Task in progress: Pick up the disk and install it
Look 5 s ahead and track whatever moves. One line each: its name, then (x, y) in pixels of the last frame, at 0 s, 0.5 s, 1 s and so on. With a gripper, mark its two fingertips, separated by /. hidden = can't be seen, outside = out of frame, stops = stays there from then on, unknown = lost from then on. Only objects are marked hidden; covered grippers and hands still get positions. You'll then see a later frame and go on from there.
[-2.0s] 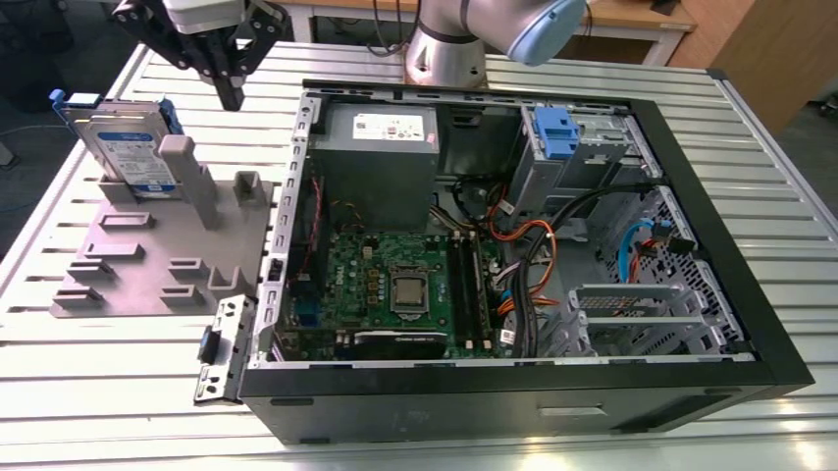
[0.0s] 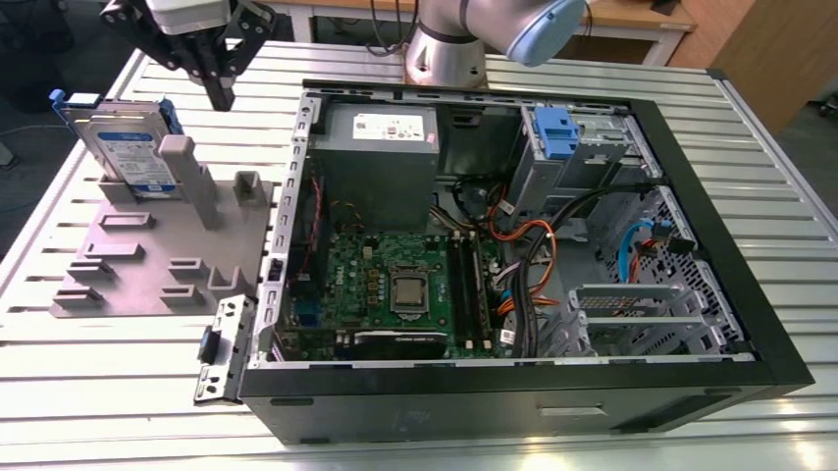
gripper: (228, 106)/(227, 106) (226, 106)/(226, 106) (225, 107)/(224, 107) (224, 108)/(223, 108) (221, 107)/(221, 107) (215, 105)/(214, 105) (210, 104)/(209, 104) (209, 104)/(209, 104) (209, 104)/(208, 104) (206, 104)/(205, 104) (199, 104)/(198, 104)

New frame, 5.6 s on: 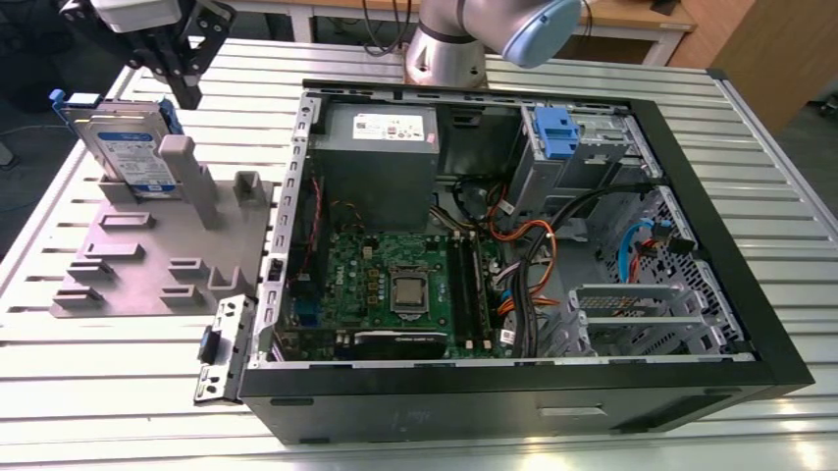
gripper: (195, 104)/(194, 104) (191, 104)/(190, 104) (187, 104)/(186, 104) (186, 104)/(185, 104) (185, 104)/(184, 104) (183, 104)/(182, 104) stops

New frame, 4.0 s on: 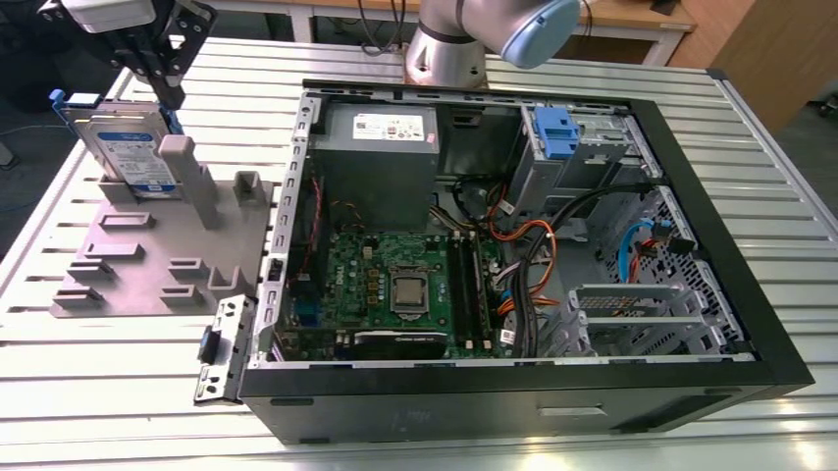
gripper: (178, 104)/(177, 104) (177, 104)/(177, 104) (177, 104)/(176, 104) (175, 104)/(174, 104) (161, 103)/(160, 103) (156, 99)/(155, 99) (148, 95)/(147, 95) (132, 94)/(132, 94) (117, 94)/(117, 94) (105, 94)/(104, 94) (93, 94)/(93, 94)

